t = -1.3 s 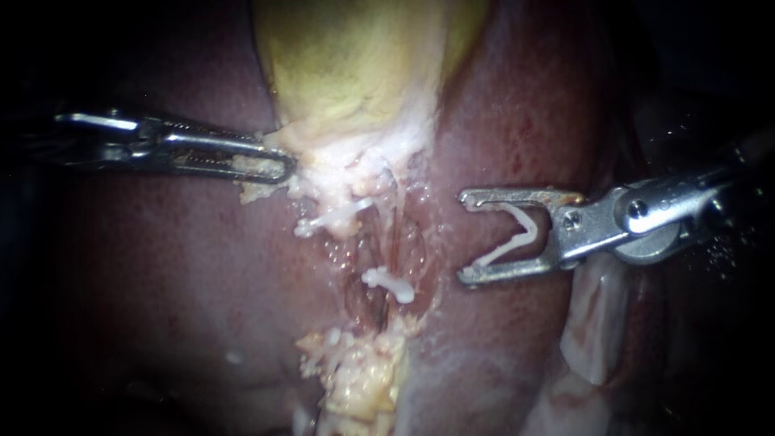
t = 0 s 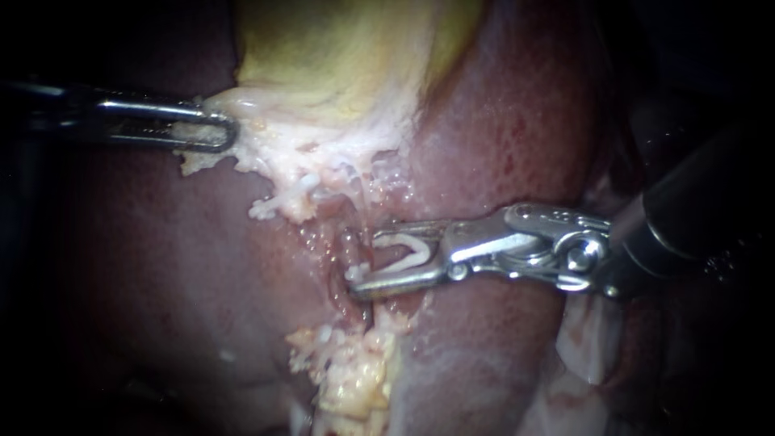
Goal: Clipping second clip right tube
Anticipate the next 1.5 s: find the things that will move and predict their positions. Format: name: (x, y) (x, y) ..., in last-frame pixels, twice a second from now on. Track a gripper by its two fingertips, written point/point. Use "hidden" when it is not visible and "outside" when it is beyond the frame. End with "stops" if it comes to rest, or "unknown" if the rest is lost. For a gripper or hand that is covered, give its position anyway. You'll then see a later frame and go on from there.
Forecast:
white surgical clip: (394, 256) (377, 266) (369, 289) (364, 291)
right gripper: (362, 236)/(351, 291) (343, 245)/(333, 302) (331, 272)/(326, 322) (322, 285)/(321, 300)

